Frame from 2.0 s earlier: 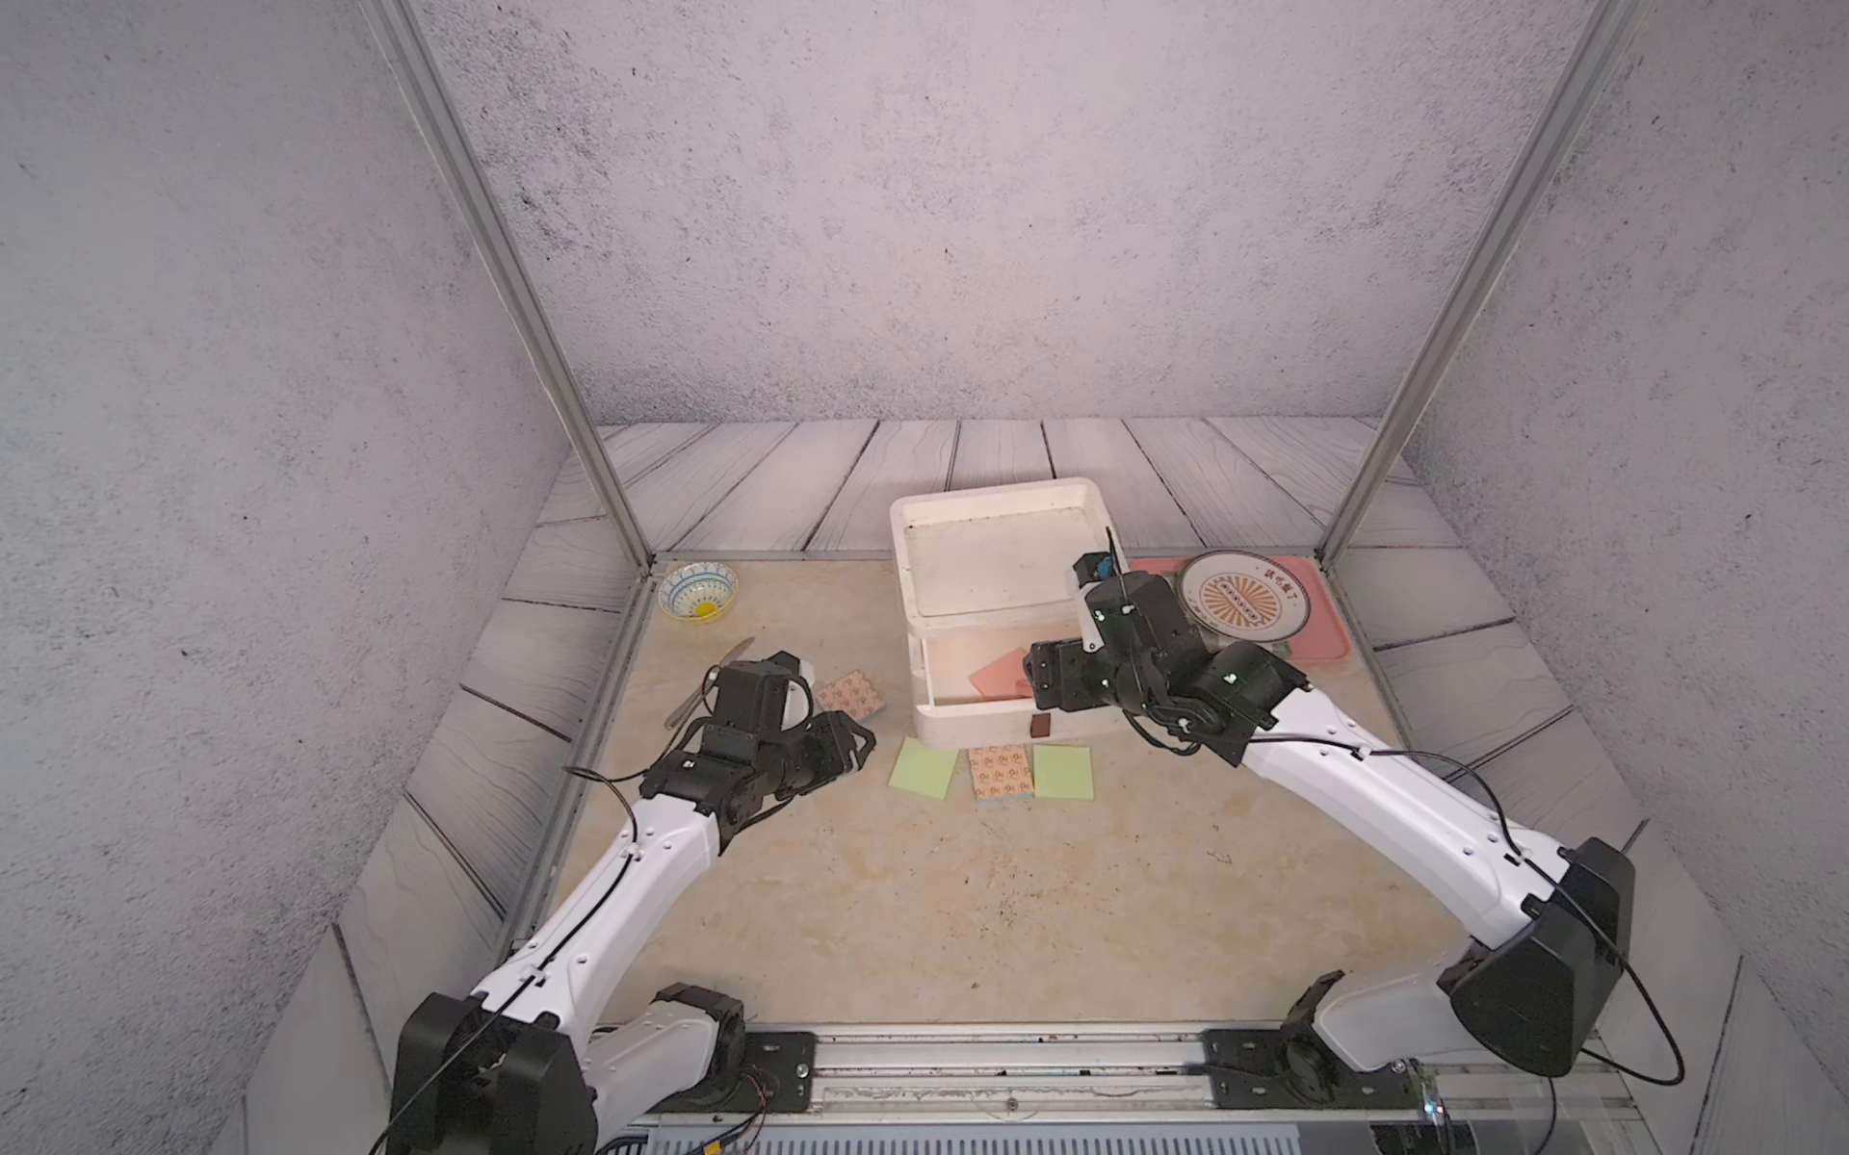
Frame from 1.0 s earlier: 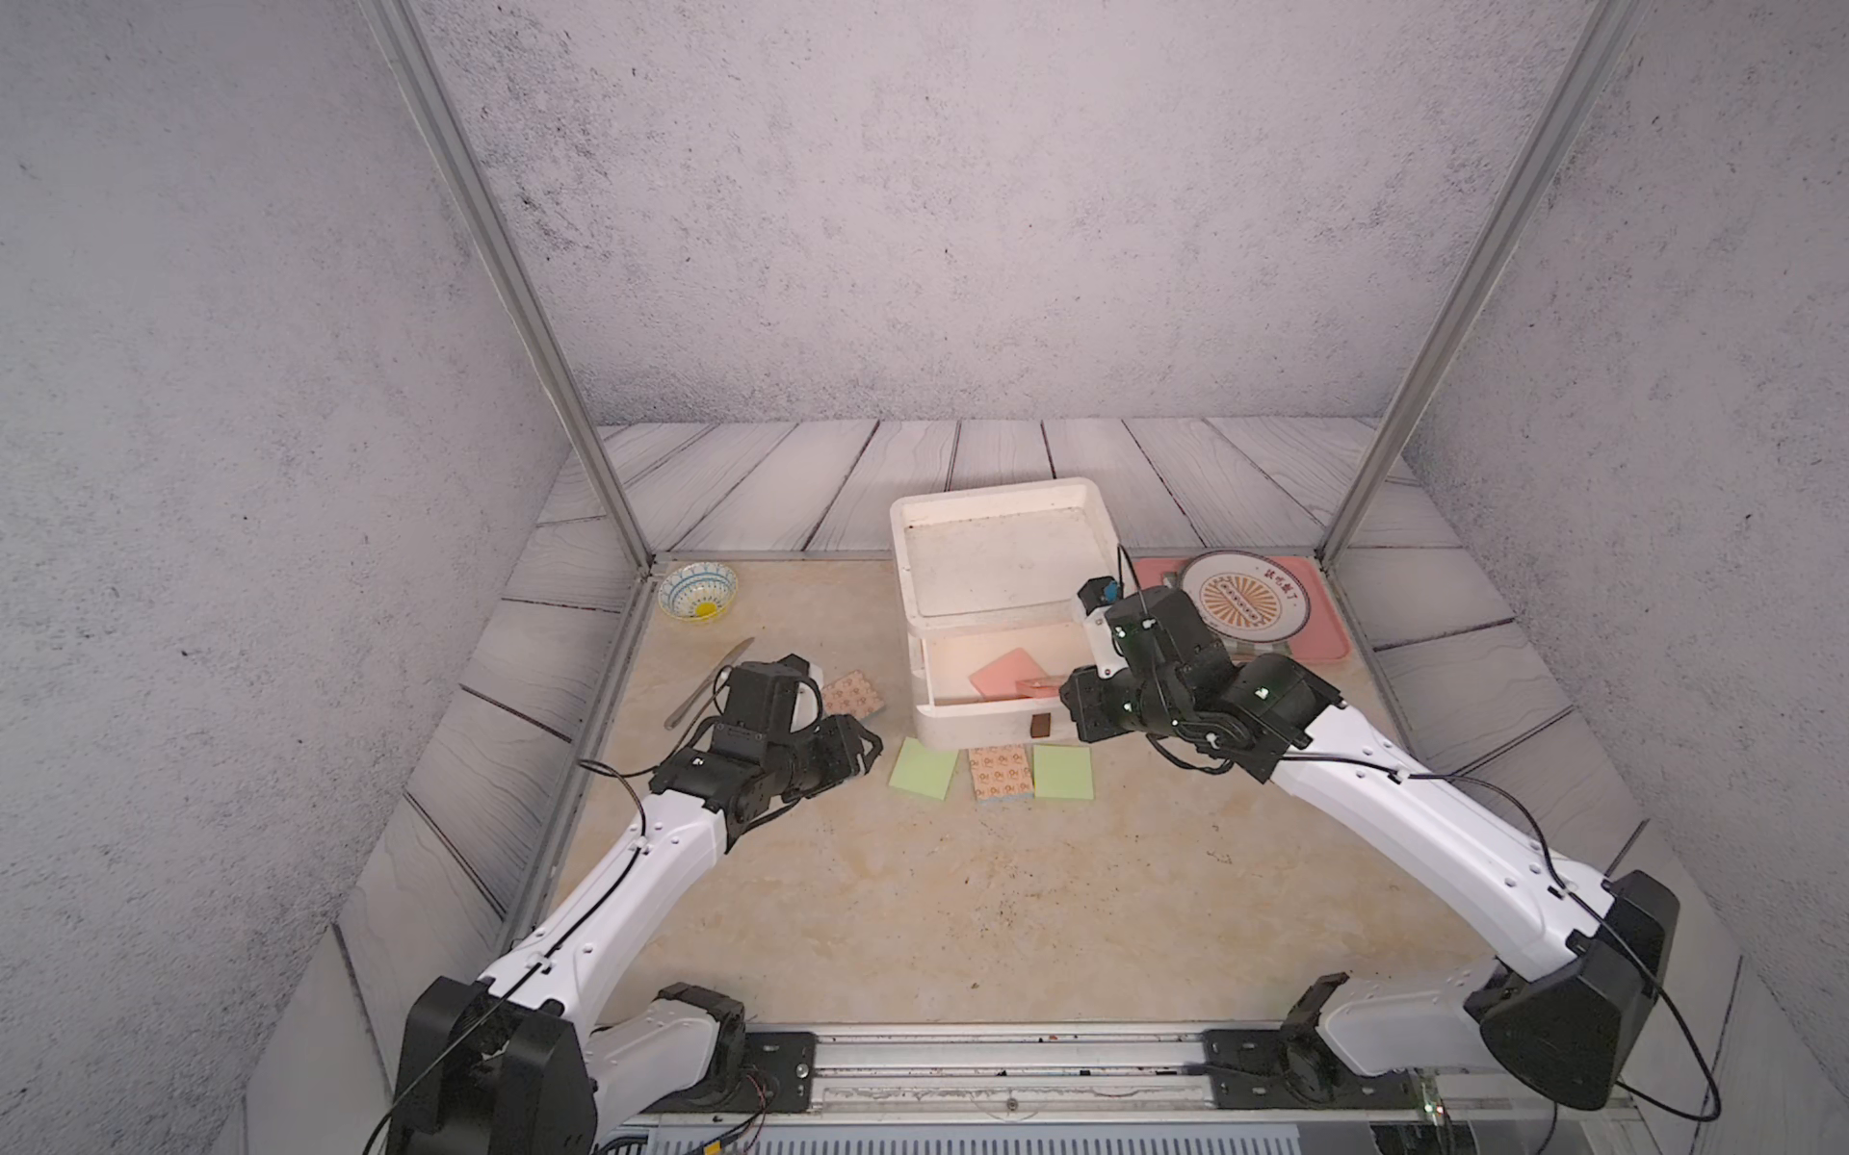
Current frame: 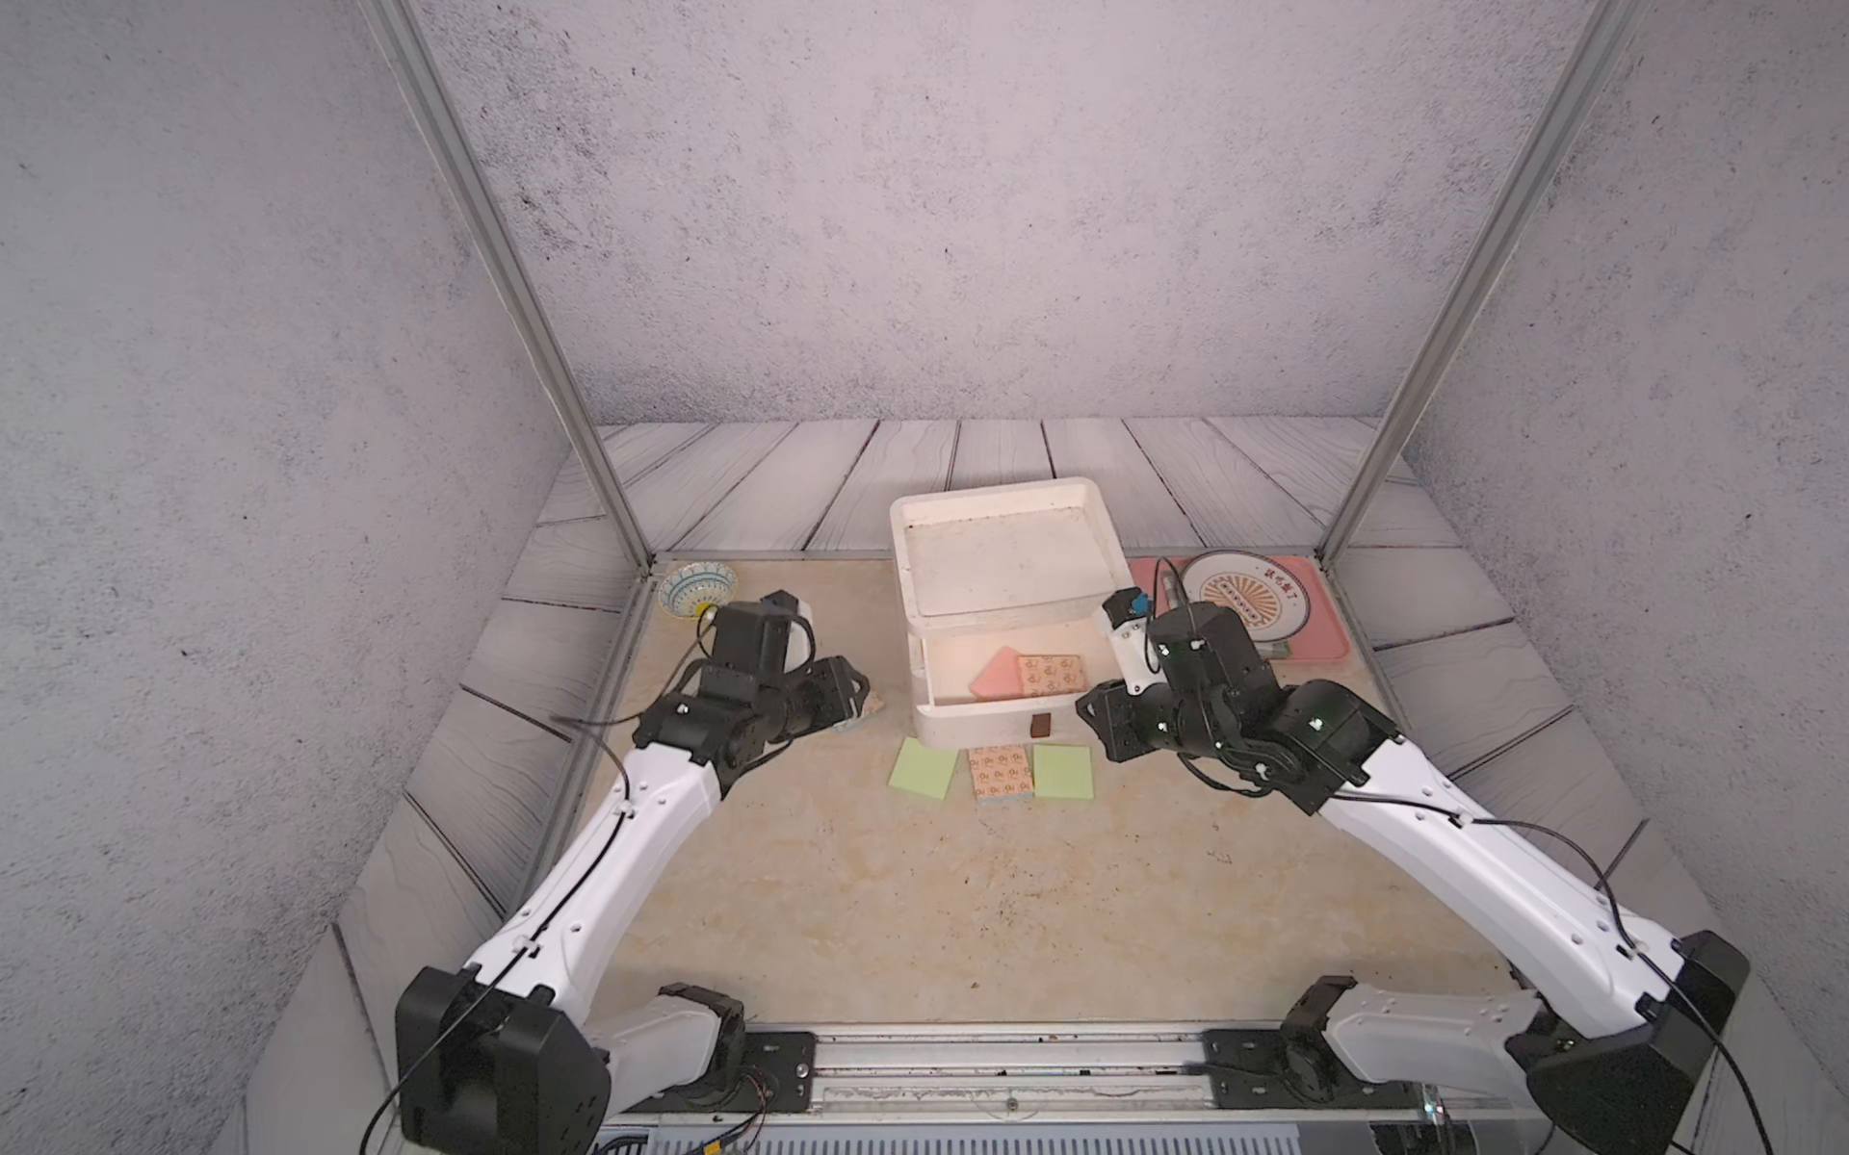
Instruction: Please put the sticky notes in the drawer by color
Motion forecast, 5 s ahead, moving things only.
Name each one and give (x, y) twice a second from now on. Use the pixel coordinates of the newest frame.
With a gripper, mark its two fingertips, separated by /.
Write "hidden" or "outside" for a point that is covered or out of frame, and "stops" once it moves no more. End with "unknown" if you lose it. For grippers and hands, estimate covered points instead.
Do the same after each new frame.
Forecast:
white drawer cabinet: (1011, 595) (1011, 595) (1011, 595) (1000, 583) (997, 580) (982, 572) stops
white top drawer with brown handle: (1029, 679) (1029, 679) (1029, 676) (1003, 639) (997, 611) (982, 601) stops
plain pink sticky note pad: (1005, 679) (1005, 679) (1005, 674) (980, 631) hidden hidden hidden hidden hidden hidden hidden
orange patterned sticky note pad: (1052, 673) (1052, 673) (1049, 670) (1023, 626) hidden hidden hidden hidden hidden hidden hidden
robot's left gripper: (835, 689)/(866, 678) (927, 525)/(962, 518) (967, 557)/(999, 552) (963, 559)/(996, 555) (953, 559)/(986, 554) (925, 561)/(959, 555) (927, 527)/(963, 520) (947, 538)/(981, 532) stops
robot's right gripper: (1077, 710)/(1092, 706) (1064, 751)/(1079, 747) (1041, 729)/(1056, 726) (999, 671)/(1013, 669) (979, 632)/(993, 630) (958, 617)/(980, 613) (977, 668)/(1019, 659) (961, 665)/(1002, 660) (963, 668)/(993, 665) (968, 655)/(982, 654) (993, 677)/(995, 676)

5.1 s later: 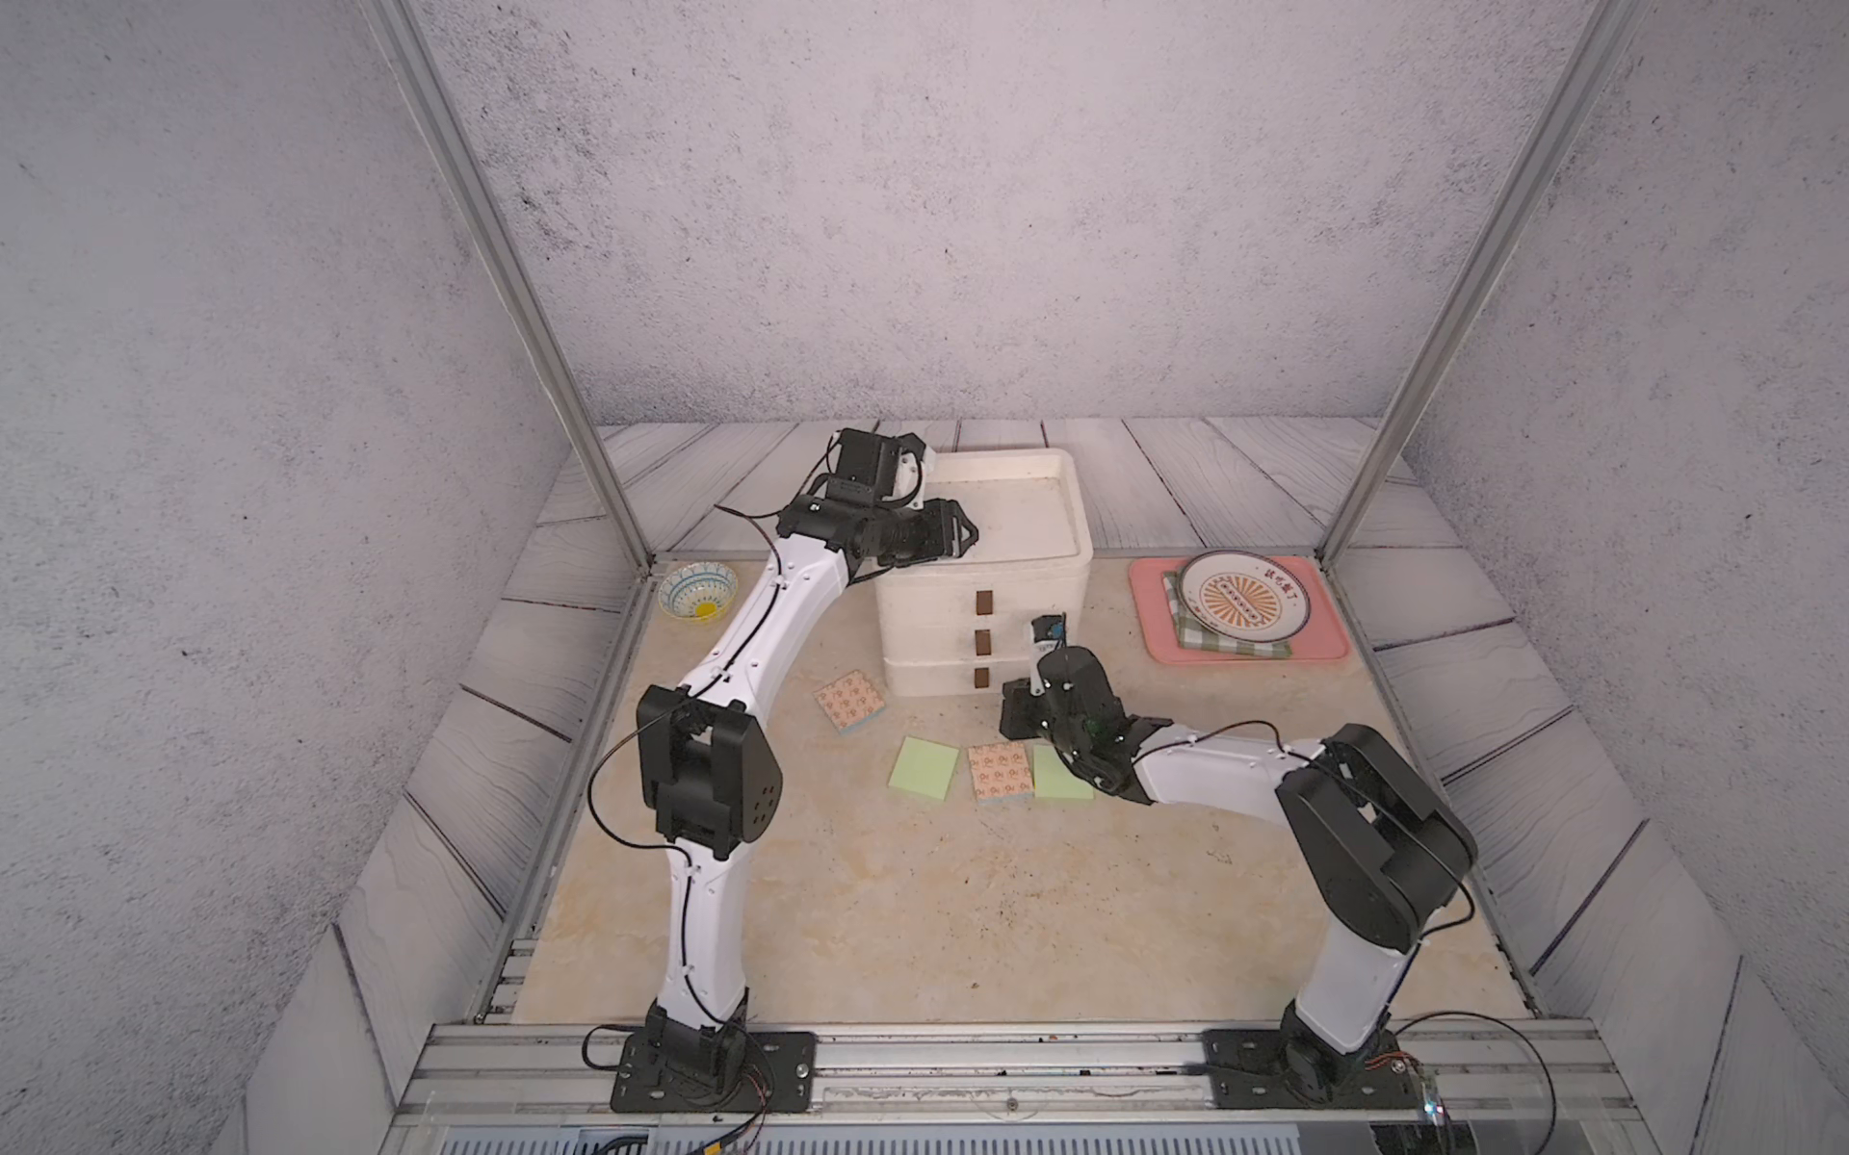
white middle drawer with brown handle: (982, 638) (982, 638) (982, 632) (984, 631) (987, 634) (998, 655) stops
robot's left gripper: (942, 542)/(975, 535) (943, 542)/(976, 534) (937, 543)/(970, 535) (936, 542)/(968, 534) (934, 543)/(967, 535) (936, 543)/(968, 534) (937, 546)/(970, 537) (928, 556)/(963, 546) (805, 691)/(843, 675) (811, 759)/(845, 742) (821, 758)/(855, 741)
robot's right gripper: (1004, 688)/(1007, 688) (970, 652)/(1001, 653) (976, 641)/(995, 646) (972, 632)/(980, 635) (985, 644)/(987, 645) (1014, 695)/(1017, 696) (1019, 714)/(1030, 716) (1053, 723)/(1099, 722) (1067, 786)/(1134, 784) (1030, 767)/(1097, 763) (1038, 771)/(1107, 768)

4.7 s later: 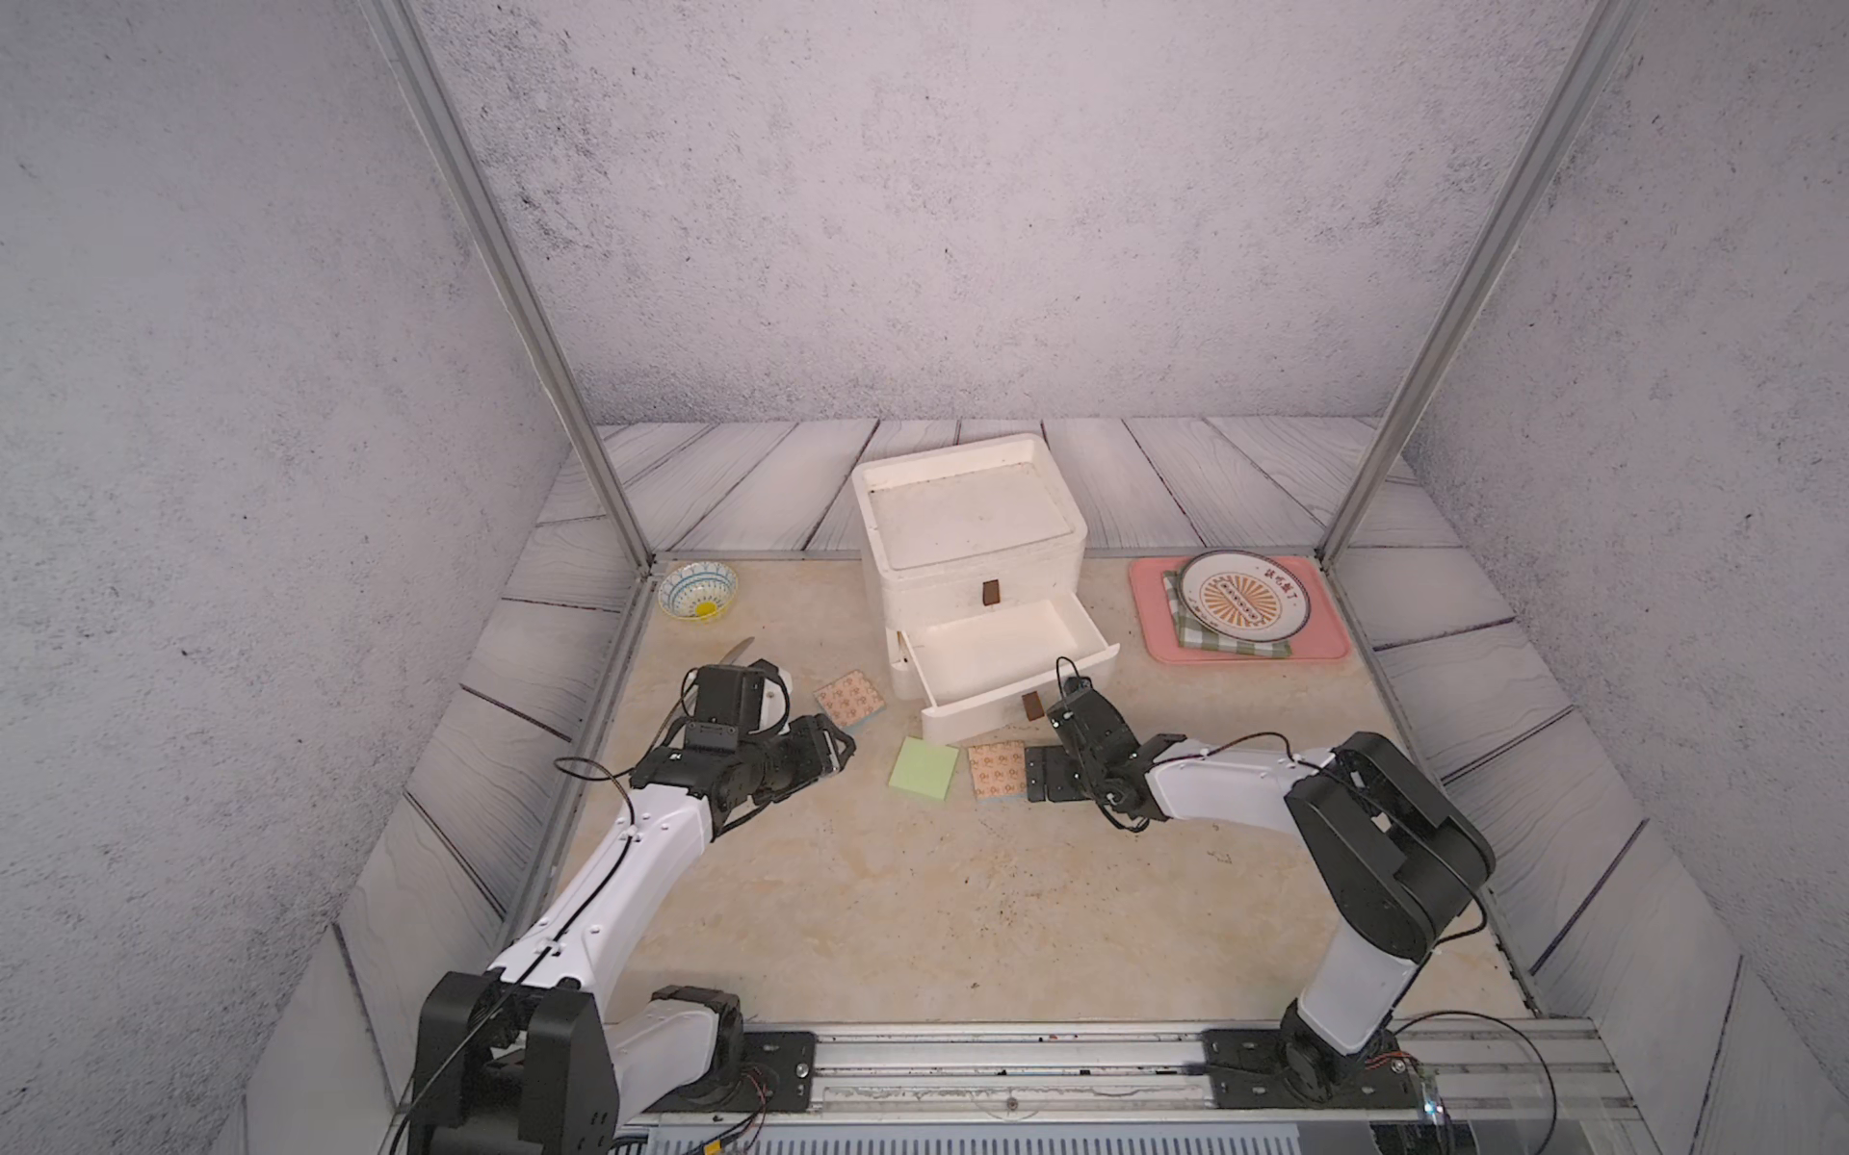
robot's right gripper: (1030, 771)/(1098, 766) (1057, 781)/(1125, 778) (1060, 782)/(1109, 778) (1087, 761)/(1137, 755) (1080, 772)/(1130, 763) (1066, 785)/(1119, 771) (1073, 799)/(1138, 782) (1063, 780)/(1126, 760) (1060, 778)/(1120, 762) stops

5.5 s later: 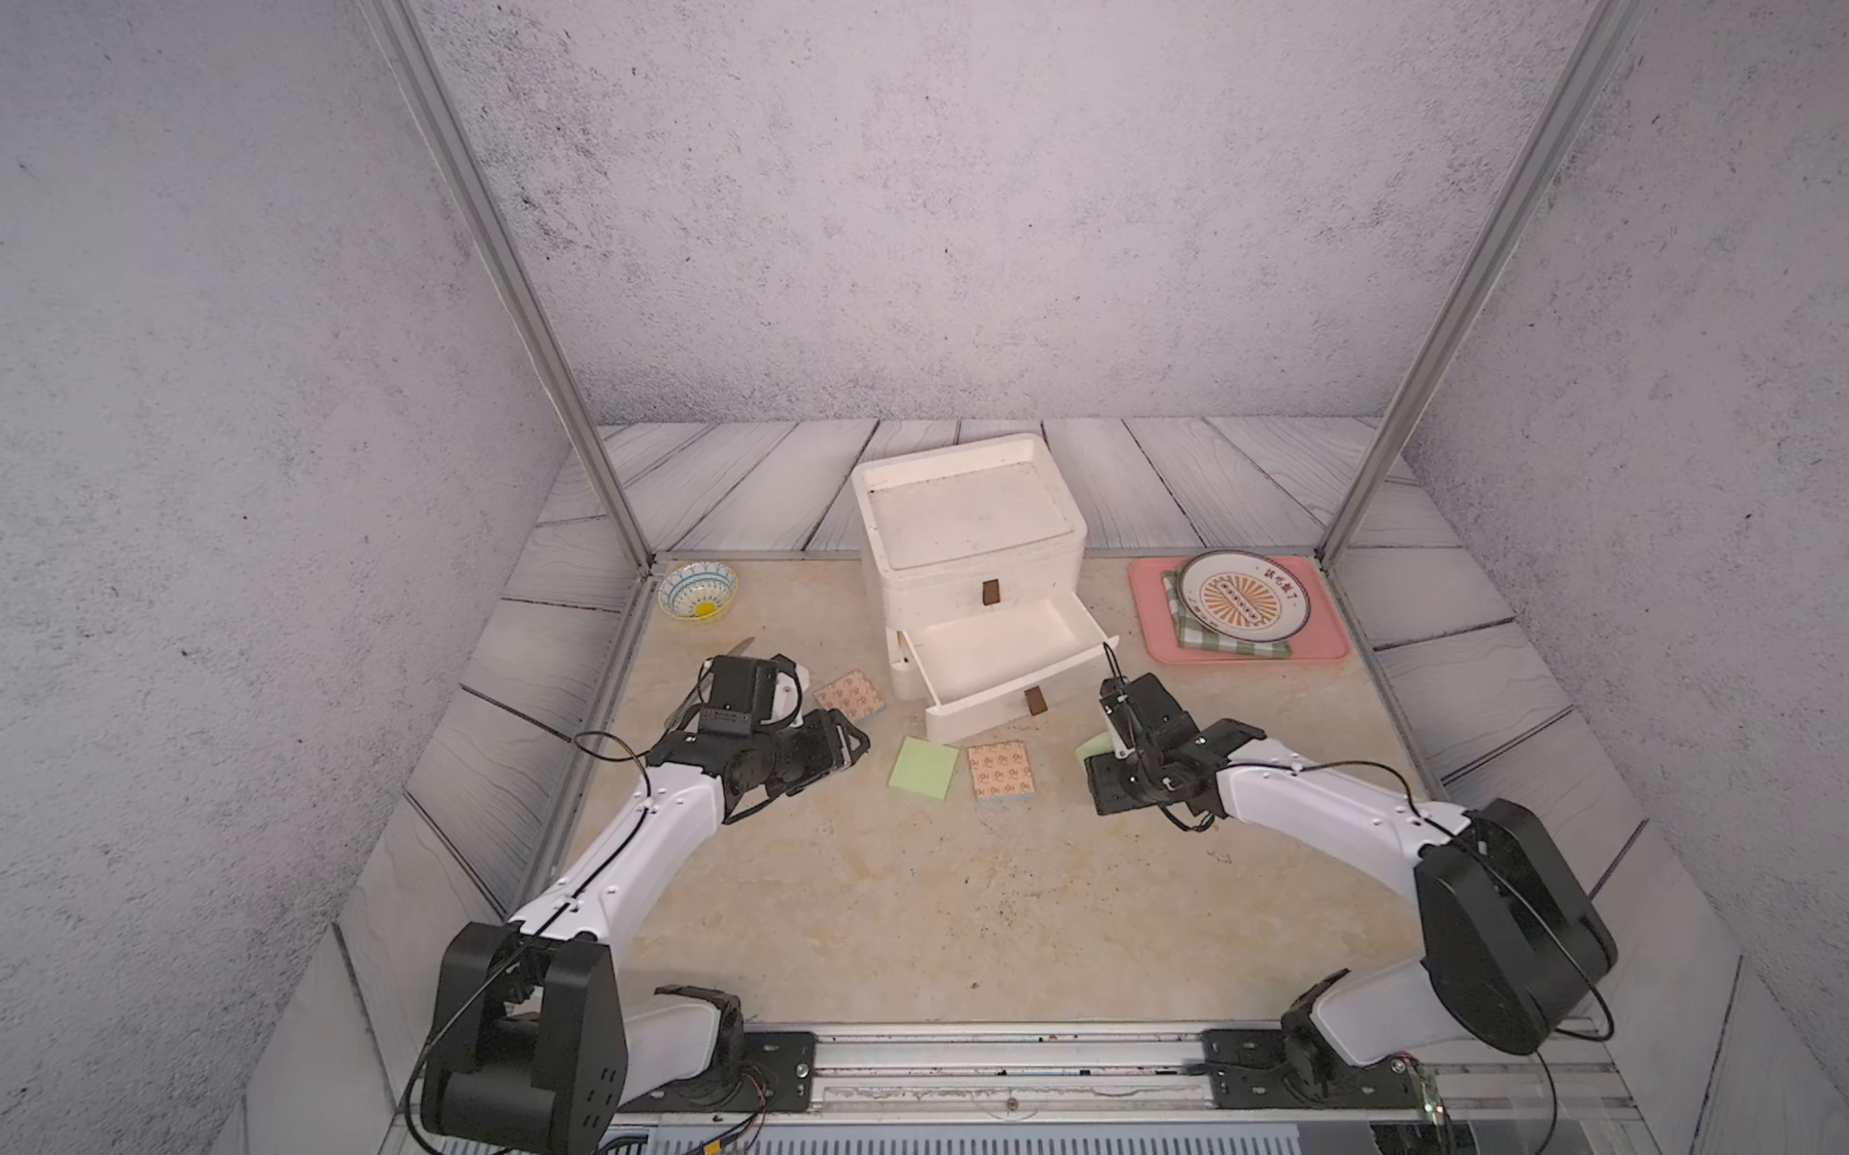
green sticky note pad: (1109, 759) (1086, 662) (1035, 634) (1003, 653) (1004, 658) (1005, 658) (1012, 657) stops
green sticky note pad: (924, 768) (924, 768) (924, 768) (924, 768) (924, 768) (926, 768) (930, 768) (931, 767) (926, 764) (917, 739) (973, 632)
robot's left gripper: (835, 758)/(868, 741) (838, 752)/(870, 734) (838, 743)/(870, 726) (838, 744)/(870, 726) (844, 761)/(878, 744) (872, 771)/(930, 770) (877, 770)/(942, 786) (890, 770)/(955, 787) (890, 770)/(945, 784) (874, 758)/(929, 768) (923, 615)/(980, 630)
robot's right gripper: (1092, 786)/(1139, 776) (1076, 670)/(1125, 662) (1011, 641)/(1056, 633) (990, 646)/(1050, 631) (1014, 692)/(1075, 673) (1081, 781)/(1147, 761) (1095, 793)/(1164, 776) stops

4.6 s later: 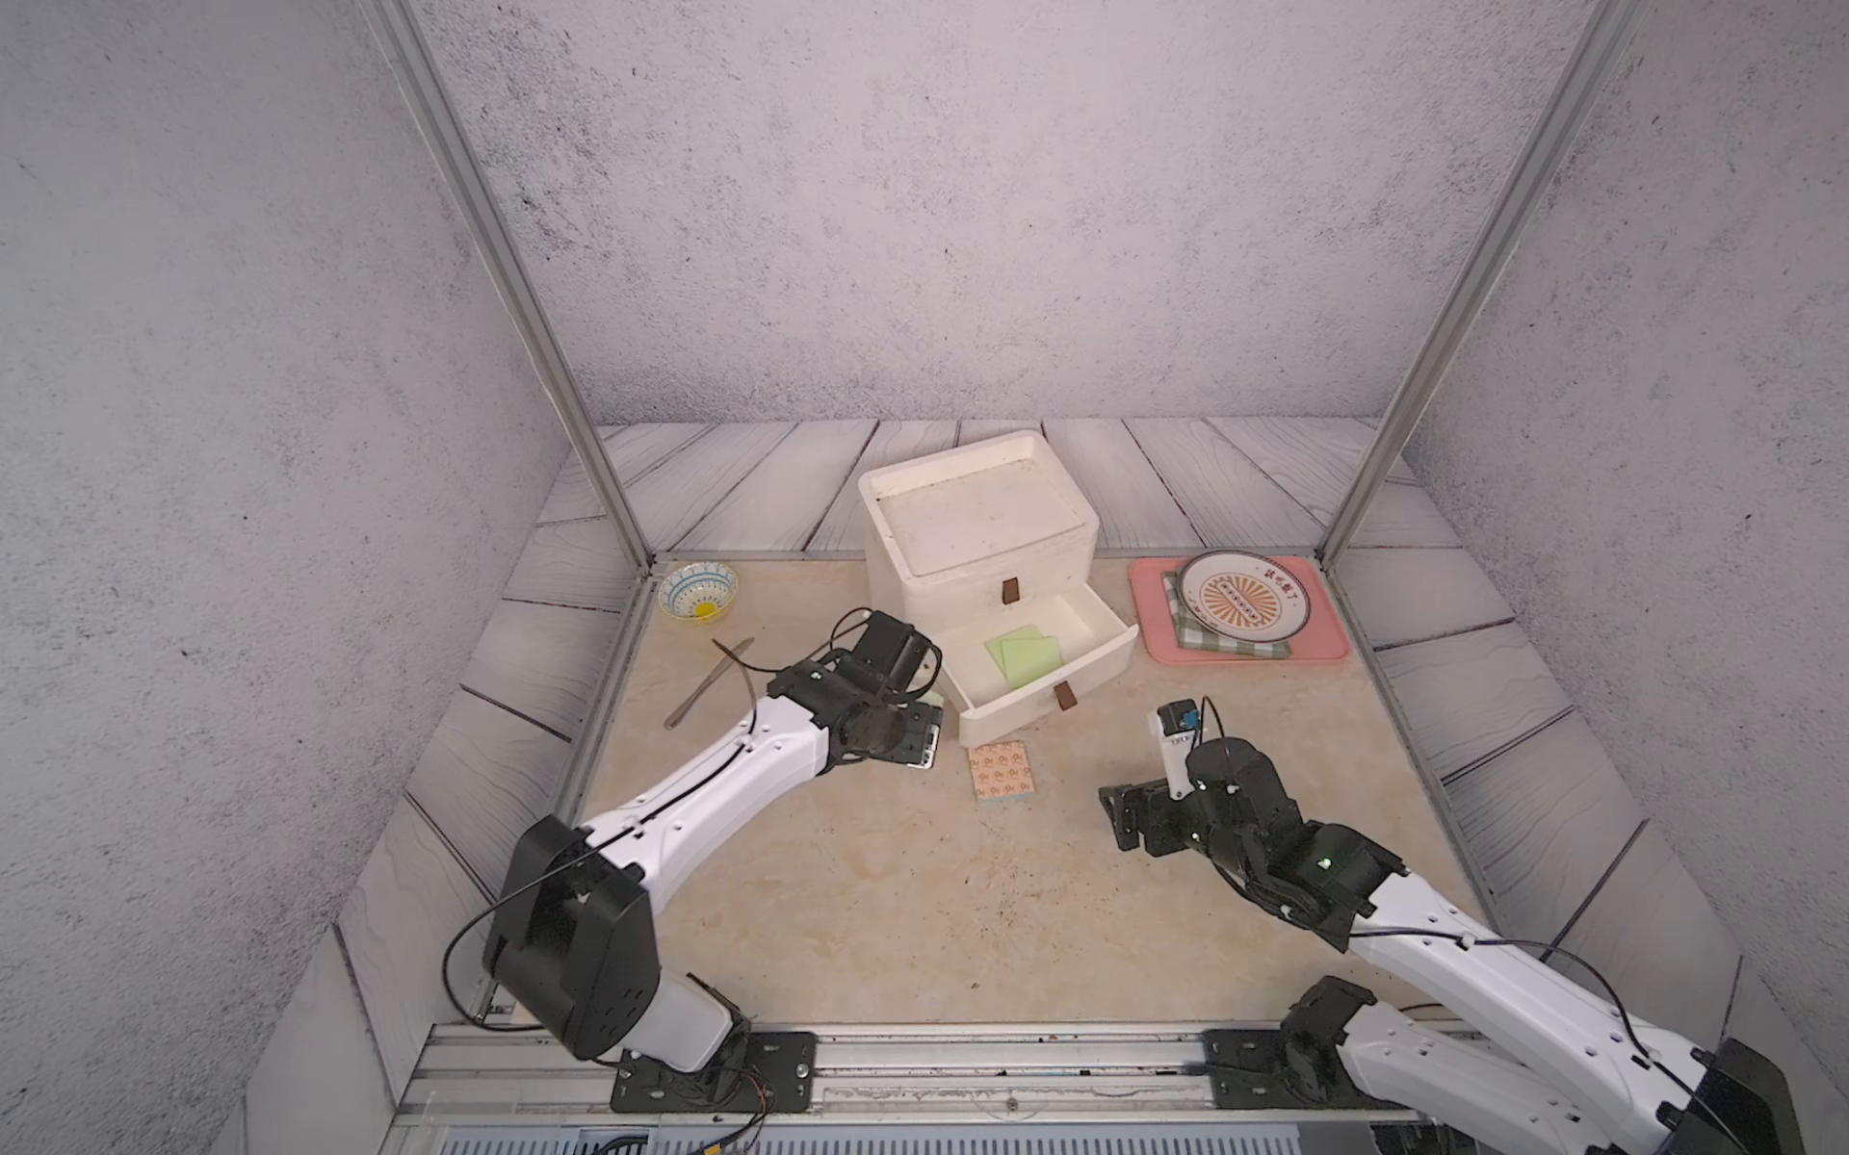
white drawer cabinet: (985, 560) (985, 560) (985, 560) (985, 560) (985, 560) (985, 560) (969, 542) (947, 528) (922, 523) (901, 520) (901, 523)
white top drawer with brown handle: (1003, 583) (1003, 583) (1003, 583) (1003, 583) (1003, 583) (1003, 583) (979, 560) (950, 543) (923, 536) (901, 532) (901, 534)
white middle drawer with brown handle: (1031, 661) (1031, 661) (1031, 661) (1031, 661) (1031, 661) (1031, 661) (997, 638) (965, 619) (933, 609) (907, 605) (907, 609)
green sticky note pad: (1023, 655) (1023, 655) (1023, 655) (1023, 655) (1023, 655) (1023, 655) (993, 635) (962, 616) (932, 606) (908, 601) (910, 603)
green sticky note pad: (913, 722) (988, 609) (1005, 655) (1000, 670) (1000, 670) (1000, 670) (967, 642) (931, 619) (900, 608) (875, 601) (875, 603)
robot's left gripper: (874, 730)/(929, 739) (948, 616)/(1003, 633) (979, 636)/(1039, 663) (981, 567)/(1049, 595) (933, 498)/(992, 511) (937, 518)/(993, 531) (927, 515)/(986, 525) (909, 509)/(967, 517) (885, 539)/(944, 544) (840, 541)/(900, 540) (742, 540)/(801, 518)
robot's right gripper: (1103, 792)/(1172, 777) (1103, 794)/(1173, 779) (1107, 795)/(1177, 781) (1093, 792)/(1161, 779) (1063, 752)/(1123, 745) (1053, 733)/(1107, 729) (1007, 693)/(1046, 691) (954, 665)/(989, 666) (904, 657)/(937, 657) (871, 656)/(904, 656) (950, 636)/(989, 638)

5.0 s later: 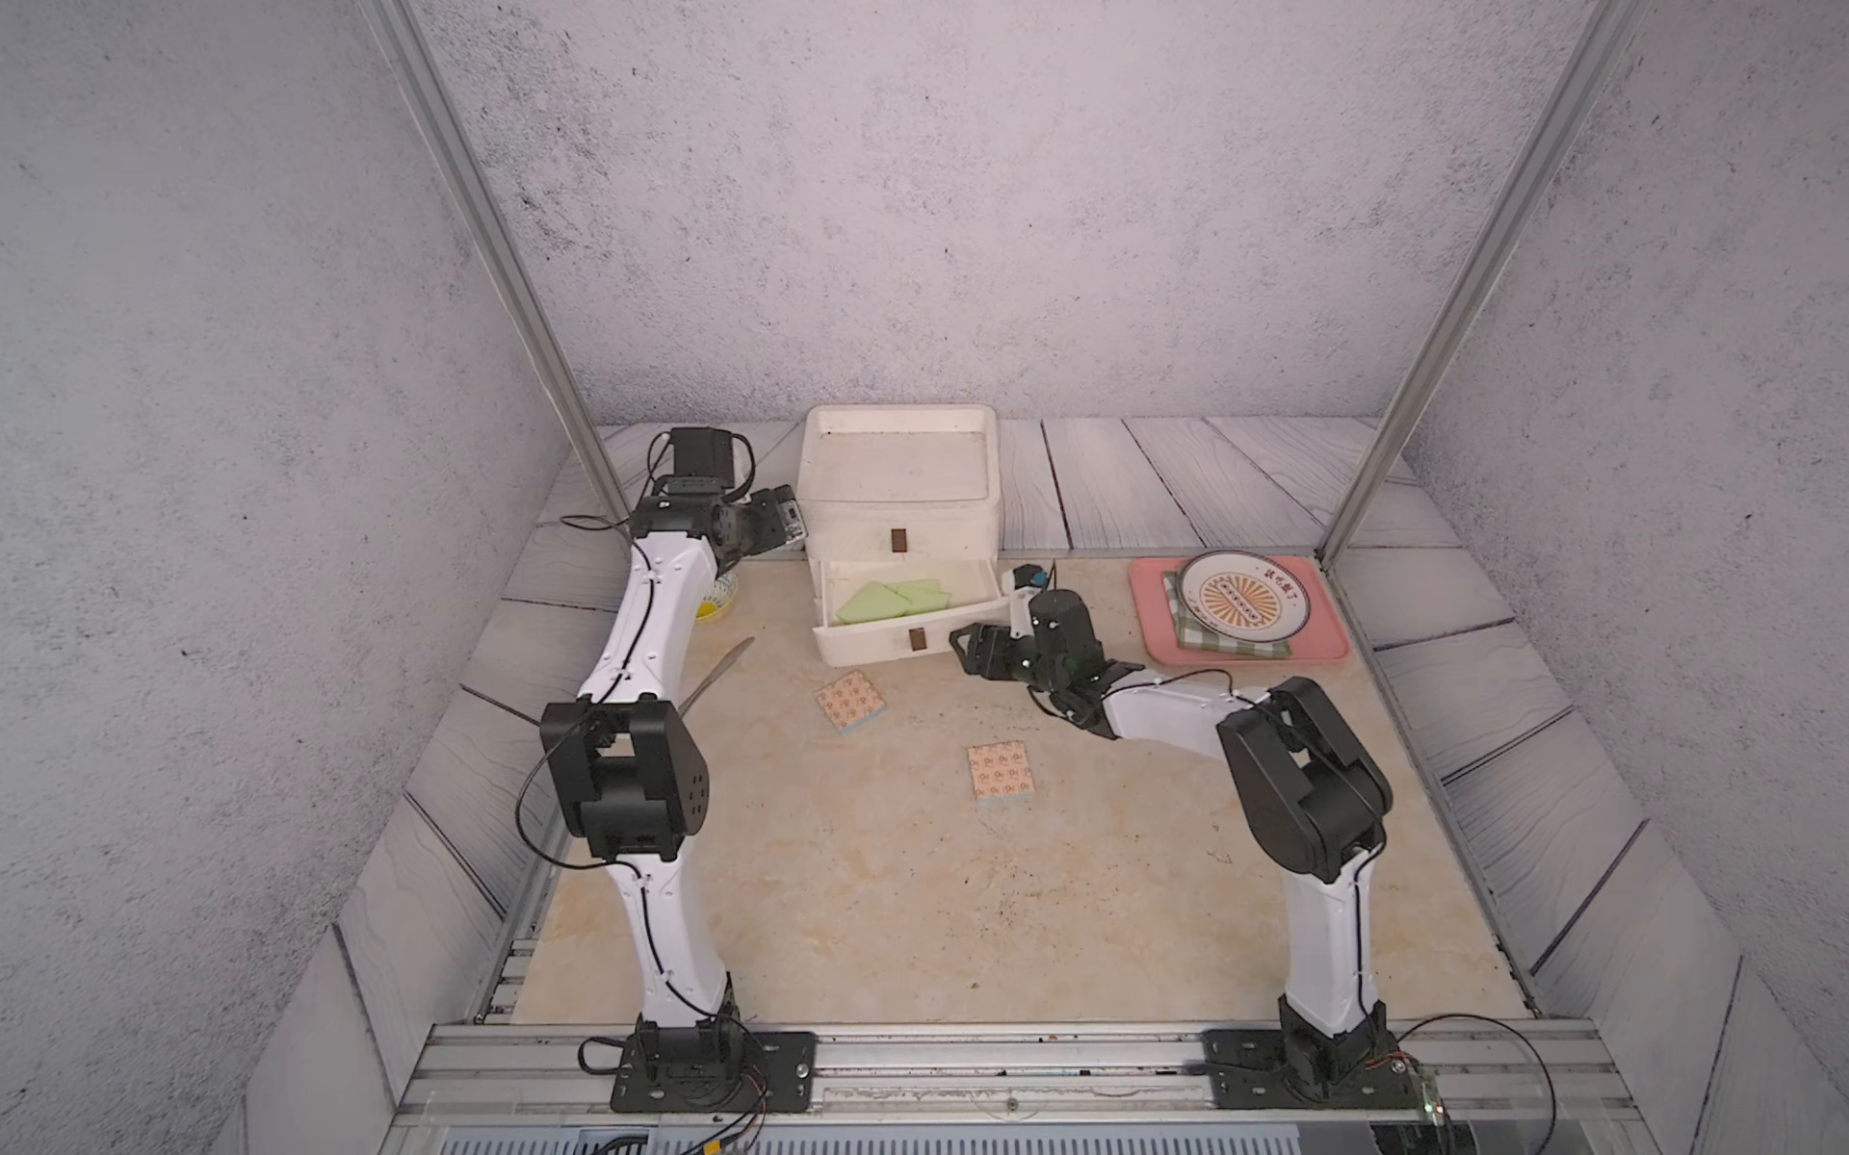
robot's left gripper: (742, 540)/(801, 518) (735, 506)/(784, 476) (775, 492)/(817, 465) (808, 516)/(850, 492) (813, 526)/(860, 503) (876, 443)/(921, 434) (891, 491)/(932, 483) (888, 491)/(930, 485) (867, 493)/(910, 486) (863, 493)/(906, 487) (843, 505)/(892, 494)
robot's right gripper: (950, 636)/(989, 638) (998, 578)/(1031, 582) (1010, 576)/(1031, 586) (969, 616)/(983, 628) (993, 626)/(1017, 633) (962, 706)/(992, 696) (934, 716)/(963, 707) (882, 680)/(912, 671) (867, 632)/(899, 624) (877, 591)/(909, 585) (920, 628)/(961, 615)

